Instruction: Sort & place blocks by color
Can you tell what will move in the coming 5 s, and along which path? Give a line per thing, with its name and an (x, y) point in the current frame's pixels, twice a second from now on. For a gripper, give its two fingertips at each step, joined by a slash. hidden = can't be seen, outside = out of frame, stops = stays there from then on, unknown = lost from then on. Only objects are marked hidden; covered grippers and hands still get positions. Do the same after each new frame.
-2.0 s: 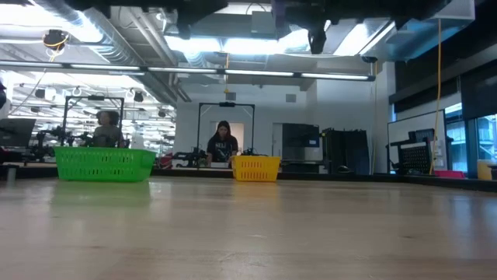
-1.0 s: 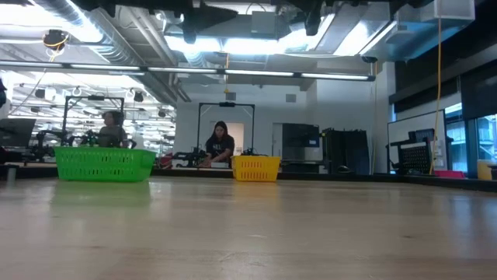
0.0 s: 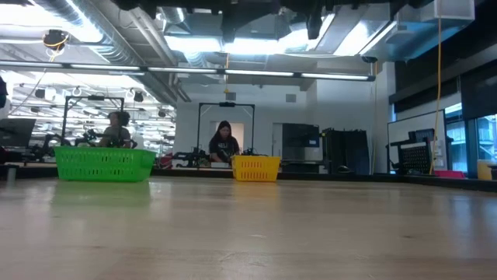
purple block: (276, 1) (275, 1) (275, 1) (270, 3) (245, 9) hidden hidden hidden hidden (150, 114) (134, 134)
robot's left gripper: (277, 7)/outside (284, 18)/outside (285, 11)/outside (283, 11)/outside (237, 19)/(238, 10) (185, 5)/outside (181, 3)/outside (181, 2)/outside (188, 19)/(189, 10) (152, 116)/(156, 114) (114, 151)/(118, 151)
robot's right gripper: outside outside outside outside outside/(289, 21) outside/(295, 24) outside/(295, 24) outside/(295, 24) outside/(295, 24) outside/(296, 27) outside/(296, 28)

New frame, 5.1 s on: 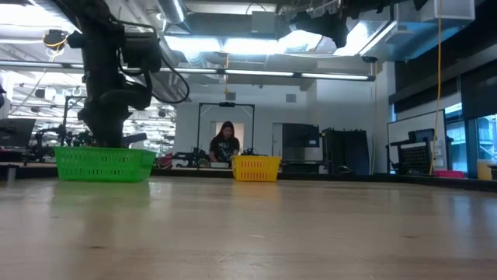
purple block: (130, 139) (115, 158) hidden hidden hidden hidden hidden hidden hidden hidden hidden
robot's left gripper: (115, 152)/(119, 151) (114, 167)/(116, 167) (110, 171)/(114, 173) (109, 164)/(116, 166) (155, 101)/(165, 92) outside outside outside (125, 87)/(133, 60) outside outside

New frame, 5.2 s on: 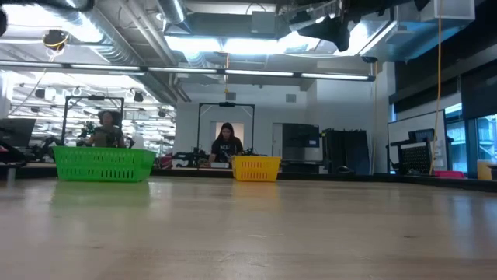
purple block: hidden hidden hidden hidden hidden (162, 27) (215, 1) (221, 0) hidden hidden hidden
robot's left gripper: outside outside outside outside outside (189, 8)/outside outside outside outside stops
robot's right gripper: (296, 4)/(298, 34) (296, 4)/(298, 33) (296, 4)/(298, 34) (296, 4)/(298, 34) (296, 4)/(298, 33) outside/(298, 21) outside/(297, 17) stops

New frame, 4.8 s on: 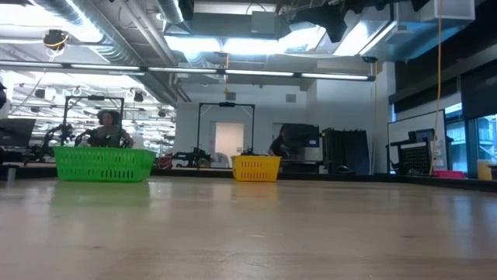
purple block: hidden (159, 68) (129, 115) (99, 161) hidden hidden hidden hidden hidden hidden hidden
robot's left gripper: outside (192, 35)/(194, 29) (100, 143)/(105, 143) (97, 157)/(102, 158) (95, 156)/(106, 157) (163, 82)/(174, 72) outside stops
robot's right gripper: outside/(297, 16) outside/(297, 16) outside/(296, 19) outside/(296, 20) outside/(296, 20) outside/(296, 20) outside/(295, 12) outside/(292, 2) outside/(312, 13) outside outside

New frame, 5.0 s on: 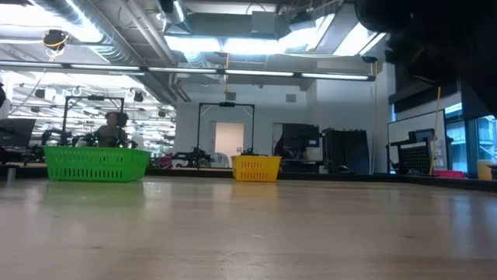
purple block: hidden hidden hidden hidden hidden hidden hidden (420, 128) (352, 81) (281, 14) (270, 1)
robot's right gripper: outside outside outside (491, 218)/outside outside outside (475, 177)/outside (392, 114)/(403, 122) (308, 64)/(309, 77) outside outside

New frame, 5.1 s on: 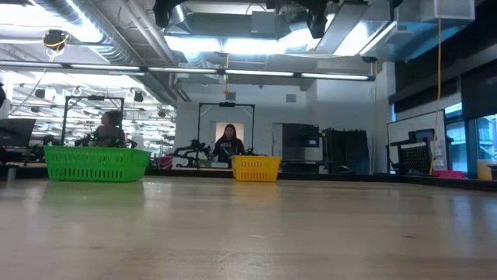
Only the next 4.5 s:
purple block: (270, 2) (271, 2) (271, 2) (272, 1) (270, 0) (269, 1) (269, 2) (269, 2) (258, 3) (207, 6)
robot's left gripper: outside outside outside outside outside (248, 4)/outside (274, 10)/outside outside outside (228, 0)/outside

